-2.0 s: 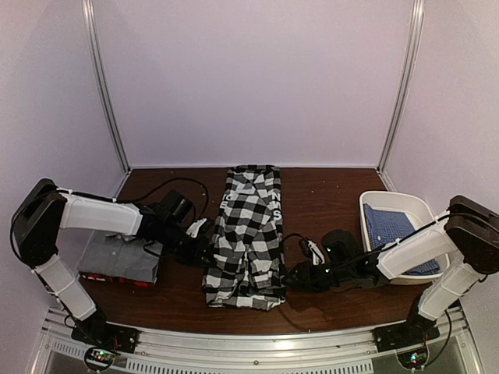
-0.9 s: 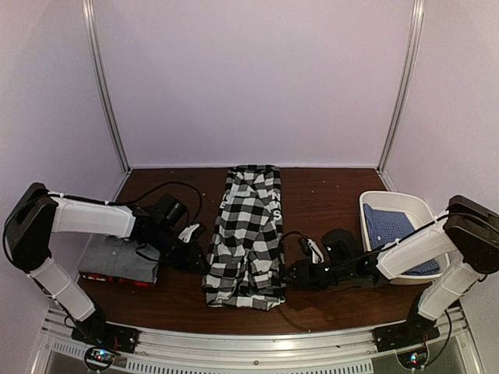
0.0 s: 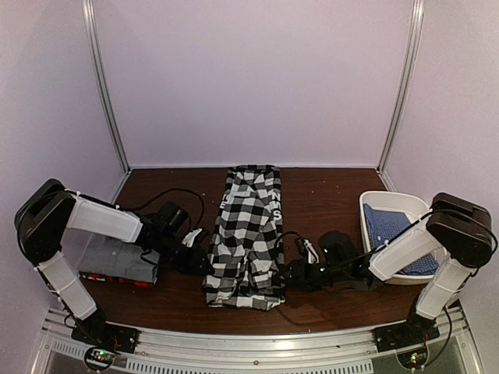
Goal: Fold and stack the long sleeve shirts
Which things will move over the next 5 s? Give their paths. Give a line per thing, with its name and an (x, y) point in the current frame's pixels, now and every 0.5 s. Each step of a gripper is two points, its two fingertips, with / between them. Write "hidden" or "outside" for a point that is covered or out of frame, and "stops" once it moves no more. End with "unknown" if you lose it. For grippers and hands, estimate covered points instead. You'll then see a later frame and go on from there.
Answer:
black and white checked shirt: (248, 241) (249, 242) (249, 244) (248, 233) (248, 219) (249, 215) (250, 224) (250, 224) (251, 219) stops
robot's left gripper: (207, 274)/(214, 273) (214, 279)/(215, 279) (216, 283)/(216, 283) (219, 272)/(219, 272) (222, 225)/(222, 225) (225, 233)/(226, 232) (219, 257)/(219, 257) (220, 238)/(220, 237) (219, 236)/(224, 230) (214, 232)/(226, 222) (202, 213)/(217, 207)
robot's right gripper: (274, 278)/(283, 283) (274, 280)/(280, 284) (278, 287)/(279, 287) (273, 267)/(273, 267) (271, 215)/(271, 215) (273, 228)/(274, 228) (277, 251)/(277, 251) (280, 231)/(281, 231) (280, 225)/(285, 232) (282, 214)/(293, 224) (278, 223)/(294, 224)

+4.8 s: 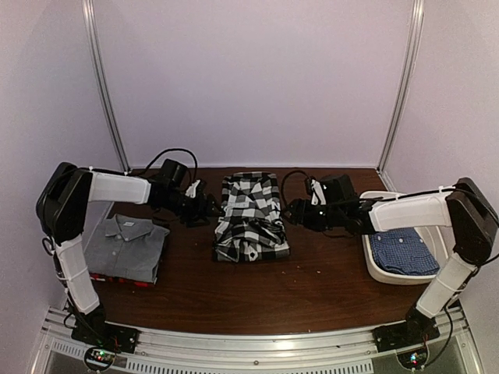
robot's left gripper: (210, 223)/(225, 214) (201, 229)/(208, 228) (203, 258)/(206, 257) (206, 252)/(209, 251) (216, 231)/(222, 230) (206, 225)/(216, 223) (215, 220)/(223, 218) (224, 210)/(227, 209) stops
robot's right gripper: (280, 214)/(296, 220) (265, 244)/(274, 242) (239, 247)/(248, 245) (242, 206)/(254, 205) (250, 200)/(267, 198) (275, 229)/(294, 224) (269, 234)/(286, 228) (266, 210)/(282, 207) (271, 203)/(292, 199) (259, 218)/(276, 221) (245, 224)/(257, 230)

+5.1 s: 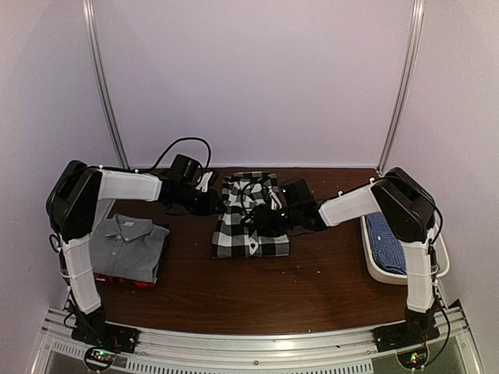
robot's left gripper: (224, 211)/(226, 210) (224, 211)/(227, 210) (225, 212)/(227, 211) (225, 212)/(226, 212) (224, 219)/(224, 219) (221, 218)/(222, 217) (213, 209)/(219, 208) (228, 197)/(233, 196) (237, 207)/(241, 206) (236, 208)/(240, 207) (236, 196)/(241, 195)
robot's right gripper: (242, 222)/(254, 229) (239, 203)/(249, 211) (242, 203)/(248, 207) (254, 206)/(255, 206) (256, 204)/(268, 205) (266, 197)/(280, 196) (252, 213)/(268, 210) (253, 212)/(271, 209) (272, 199)/(284, 198) (275, 215)/(285, 214) (277, 208)/(293, 207)

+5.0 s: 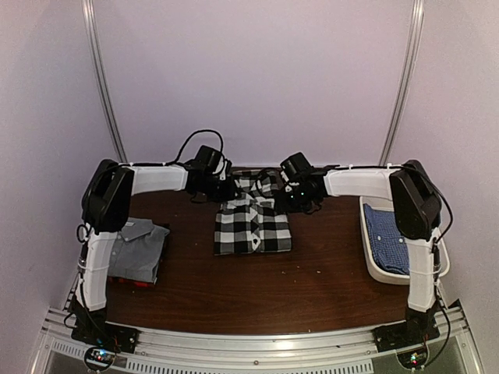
black and white checked shirt: (252, 214) (252, 214) (252, 214) (252, 214) (252, 214) (252, 214) (252, 216) (251, 225) (248, 235) (247, 225) (247, 222)
robot's left gripper: (236, 198)/(241, 196) (227, 214)/(232, 213) (218, 241)/(223, 240) (212, 246)/(217, 245) (211, 255)/(215, 254) (214, 257)/(219, 256) (221, 253)/(221, 253) (216, 264)/(216, 264) (204, 276)/(204, 276) (212, 202)/(212, 202) (220, 210)/(220, 210)
robot's right gripper: (276, 208)/(292, 207) (280, 225)/(291, 224) (285, 244)/(295, 243) (292, 251)/(302, 250) (286, 253)/(296, 253) (283, 254)/(292, 253) (287, 253)/(288, 253) (288, 264)/(288, 264) (289, 273)/(289, 273) (280, 202)/(280, 202) (273, 208)/(273, 208)

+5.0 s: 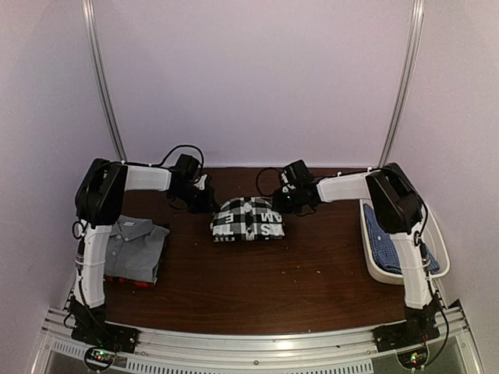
black and white checked shirt: (247, 221) (250, 247) (251, 238) stops
robot's left gripper: (220, 210)/(220, 210) (215, 222)/(215, 222) (218, 215)/(218, 215) (210, 216)/(219, 213) (201, 196)/(215, 193) (233, 231)/(237, 231) (234, 237)/(237, 237) (238, 231)/(241, 230) (233, 256)/(235, 256) (232, 255)/(234, 254) (214, 237)/(222, 236)
robot's right gripper: (273, 208)/(273, 208) (287, 223)/(287, 223) (287, 215)/(287, 215) (286, 219)/(296, 220) (269, 201)/(285, 200) (244, 215)/(256, 213) (245, 217)/(257, 215) (252, 203)/(265, 201) (258, 239)/(270, 236) (269, 256)/(281, 253) (272, 244)/(286, 241)

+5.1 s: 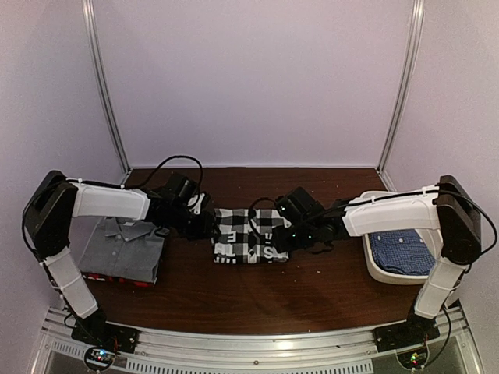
black and white checked shirt: (250, 236) (250, 236) (250, 236) (247, 236) (240, 237) (225, 230) (210, 220) (207, 215) (223, 225) (239, 235) (246, 239)
robot's left gripper: (211, 236)/(221, 235) (211, 239)/(224, 237) (217, 239)/(228, 236) (228, 240)/(229, 240) (223, 235)/(224, 235) (196, 229)/(197, 229) (200, 208)/(201, 208) (219, 206)/(220, 206) (229, 207)/(229, 206) (246, 218)/(250, 217) (251, 213)/(264, 207)
robot's right gripper: (272, 242)/(286, 240) (277, 234)/(291, 232) (281, 233)/(294, 232) (281, 238)/(293, 237) (278, 241)/(290, 240) (240, 233)/(251, 232) (221, 243)/(226, 243) (199, 241)/(204, 243) (221, 243)/(226, 245) (263, 222)/(274, 226) (276, 222)/(291, 225)

